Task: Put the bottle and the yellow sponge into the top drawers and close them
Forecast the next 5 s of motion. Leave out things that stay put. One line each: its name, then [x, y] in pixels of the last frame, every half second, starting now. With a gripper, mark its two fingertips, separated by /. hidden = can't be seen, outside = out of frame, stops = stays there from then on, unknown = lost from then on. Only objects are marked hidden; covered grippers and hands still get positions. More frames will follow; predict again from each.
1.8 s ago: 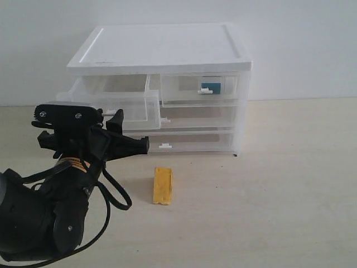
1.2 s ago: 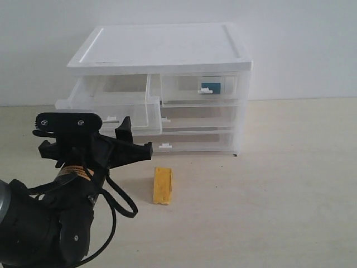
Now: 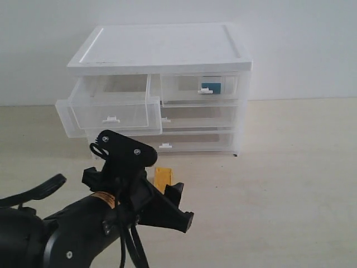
robot's left gripper: [144, 174]/[181, 190] [148, 172]/[183, 184] [140, 171]/[175, 181] [149, 169]/[183, 178] [160, 170]/[193, 181] [155, 175]/[187, 184] [161, 177]/[193, 186] [156, 179]/[185, 187] [155, 170]/[183, 178] [154, 173]/[182, 179] [161, 173]/[179, 177]

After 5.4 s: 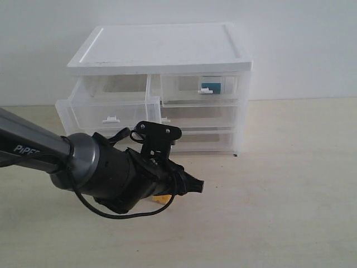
yellow sponge wedge: [164, 185] [175, 191] [185, 204] [197, 182] [172, 144] [93, 82] [108, 87] [113, 84] [116, 83] [119, 106] [119, 106]
robot's left gripper: [162, 174]/[178, 178] [174, 178]/[192, 182] [187, 187]/[206, 195] [215, 208]/[234, 226] [174, 96]/[191, 112] [99, 64]/[109, 79] [113, 74]/[119, 88] [115, 71]/[122, 85] [117, 70]/[125, 83] [117, 64]/[129, 82] [96, 48]/[98, 50]

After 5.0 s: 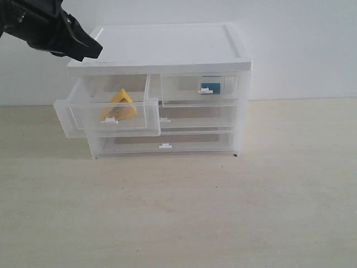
yellow sponge wedge: [119, 106] [119, 106] [119, 106] [119, 106] [120, 103] [121, 98] [125, 89] [125, 87] stops
small clear plastic drawer: [111, 106] [111, 106] [111, 106] [111, 106] [112, 103] [114, 99] [119, 91] [121, 88] stops
robot's left gripper: [96, 48]/[98, 50] [44, 62]/[46, 62] [50, 114]/[53, 115] [80, 131]/[83, 131] [105, 112]/[107, 112] [103, 99]/[106, 100] [103, 86]/[106, 87] [111, 83]/[113, 84] [90, 83]/[93, 84] [108, 115]/[111, 116] [100, 98]/[102, 99]

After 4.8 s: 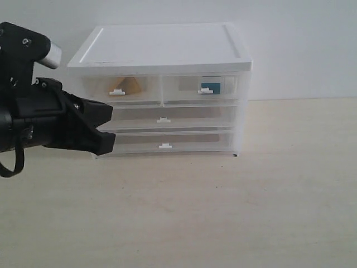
robot's left gripper: [105, 110]/[108, 111] [76, 68]/[79, 68] outside outside outside outside outside stops

